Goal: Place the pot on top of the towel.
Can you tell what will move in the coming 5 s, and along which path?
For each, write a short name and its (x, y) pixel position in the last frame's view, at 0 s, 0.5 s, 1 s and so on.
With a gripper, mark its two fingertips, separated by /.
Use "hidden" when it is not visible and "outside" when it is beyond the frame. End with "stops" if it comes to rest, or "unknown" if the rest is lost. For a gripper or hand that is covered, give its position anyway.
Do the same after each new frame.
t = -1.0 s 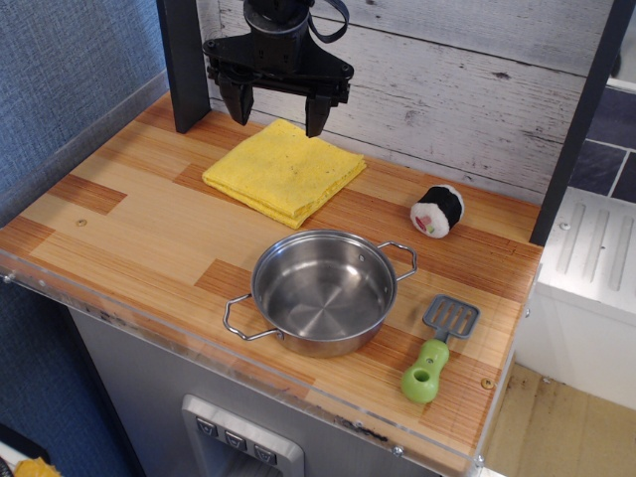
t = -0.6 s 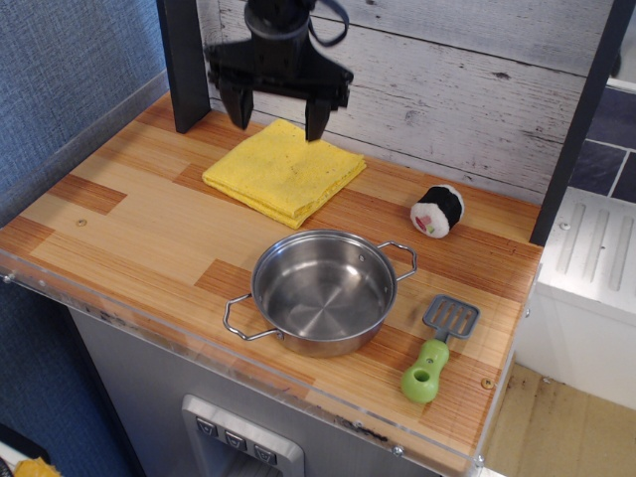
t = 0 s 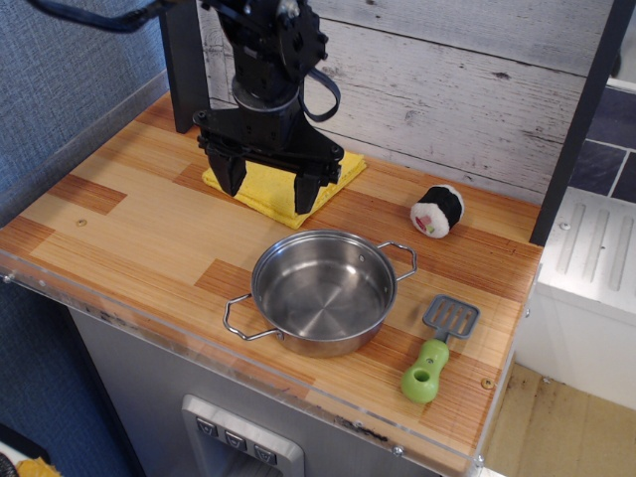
steel pot with two handles: (323, 293) (323, 293) (324, 294) (329, 293) (333, 277) (325, 258) (298, 198) (270, 144) (260, 156) stops
black robot gripper: (232, 195)/(303, 213) (231, 223)/(304, 243) (252, 257)/(319, 275) (257, 282)/(304, 294) (266, 283)/(283, 291) (260, 264)/(279, 277) (235, 210)/(252, 217) (210, 160)/(224, 160) (201, 167)/(216, 166) (181, 164)/(229, 165) (164, 128)/(234, 132)

